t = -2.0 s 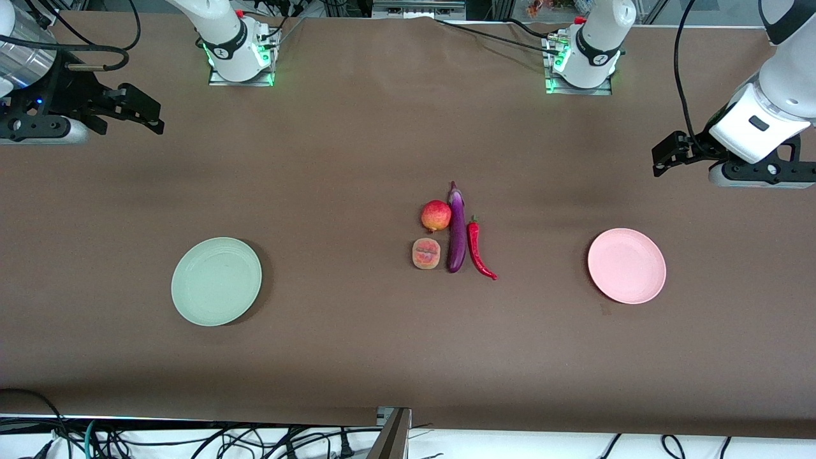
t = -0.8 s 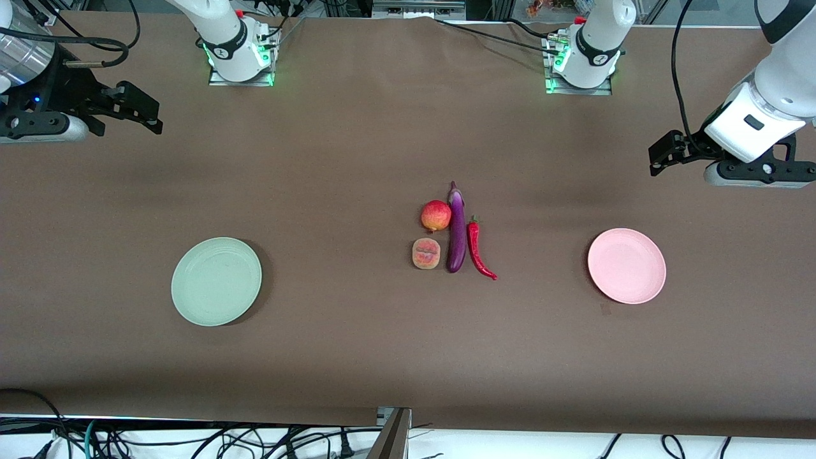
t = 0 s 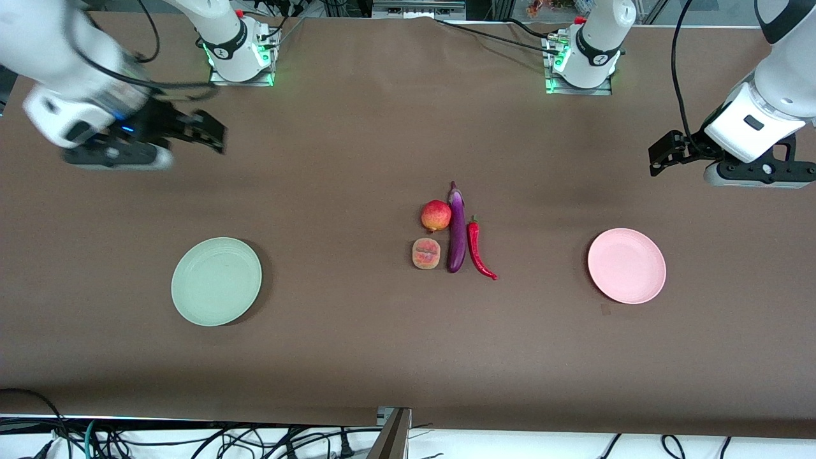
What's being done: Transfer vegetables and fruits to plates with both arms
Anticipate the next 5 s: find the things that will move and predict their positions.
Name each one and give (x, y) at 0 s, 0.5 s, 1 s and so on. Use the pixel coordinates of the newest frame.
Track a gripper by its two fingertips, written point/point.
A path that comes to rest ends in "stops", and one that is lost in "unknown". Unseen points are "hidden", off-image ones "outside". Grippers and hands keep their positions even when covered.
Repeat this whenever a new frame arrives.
red pomegranate: (436, 215) (436, 215) (436, 215) (435, 218) (433, 220) (418, 222) (340, 225) (228, 257) (194, 276) stops
red chili pepper: (477, 251) (477, 251) (477, 251) (477, 251) (477, 251) (477, 251) (477, 251) (477, 251) (482, 251) (494, 251) (609, 249)
robot's left gripper: (653, 171)/(704, 173) (653, 172)/(704, 174) (653, 172)/(704, 174) (653, 172)/(704, 174) (653, 172)/(704, 174) (637, 178)/(684, 180) (571, 227)/(611, 222) (477, 271)/(508, 258) (469, 262)/(483, 256) (486, 261)/(491, 259) (600, 258)/(606, 258)
robot's right gripper: (171, 150)/(221, 150) (333, 198)/(372, 209) (418, 204)/(448, 218) (424, 208)/(452, 224) (425, 211)/(450, 225) (413, 215)/(437, 228) (321, 212)/(352, 223) (198, 258)/(231, 258) (175, 277)/(210, 277) (205, 268)/(242, 271) (299, 249)/(333, 261)

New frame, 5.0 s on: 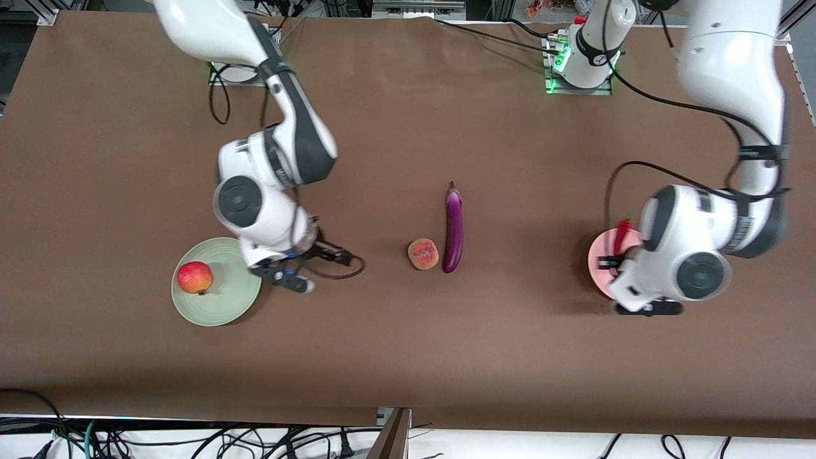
pink-yellow peach: (423, 254) (423, 254) (423, 254) (423, 255) (423, 255) (397, 258) (318, 264) (244, 270) (217, 278) (228, 298) (223, 304)
purple eggplant: (453, 229) (453, 229) (453, 229) (453, 229) (453, 229) (453, 229) (453, 229) (460, 229) (510, 227) hidden (618, 235)
red chili pepper: (618, 249) (633, 260) (621, 267) hidden (621, 268) (621, 268) (621, 268) (621, 268) (621, 268) (621, 268) hidden
robot's left gripper: (610, 259)/(616, 259) (627, 265)/(634, 266) (609, 265)/(640, 269) (579, 256)/(614, 264) (501, 242)/(533, 245) (455, 246)/(486, 247) (441, 240)/(471, 242) (448, 242)/(461, 243) (514, 238)/(528, 239) (609, 244)/(623, 247) (607, 250)/(623, 253)
robot's right gripper: (308, 249)/(342, 261) (395, 236)/(422, 255) (406, 236)/(429, 258) (408, 243)/(429, 263) (411, 249)/(430, 267) (409, 248)/(428, 265) (333, 252)/(360, 265) (218, 272)/(248, 276) (198, 278)/(225, 280) (200, 276)/(233, 279) (191, 228)/(233, 230)

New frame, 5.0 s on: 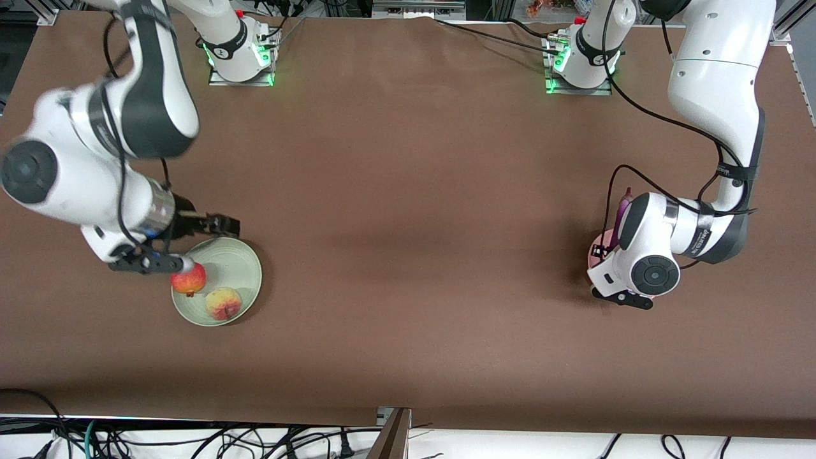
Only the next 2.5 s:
robot's left gripper: (607, 250)/(622, 253) (606, 256)/(645, 263) (649, 243)/(698, 247) (697, 203)/(751, 204) (689, 157)/(742, 158) (683, 159)/(735, 161)
robot's right gripper: (194, 233)/(235, 235) (130, 161)/(179, 161) (108, 142)/(158, 143) stops

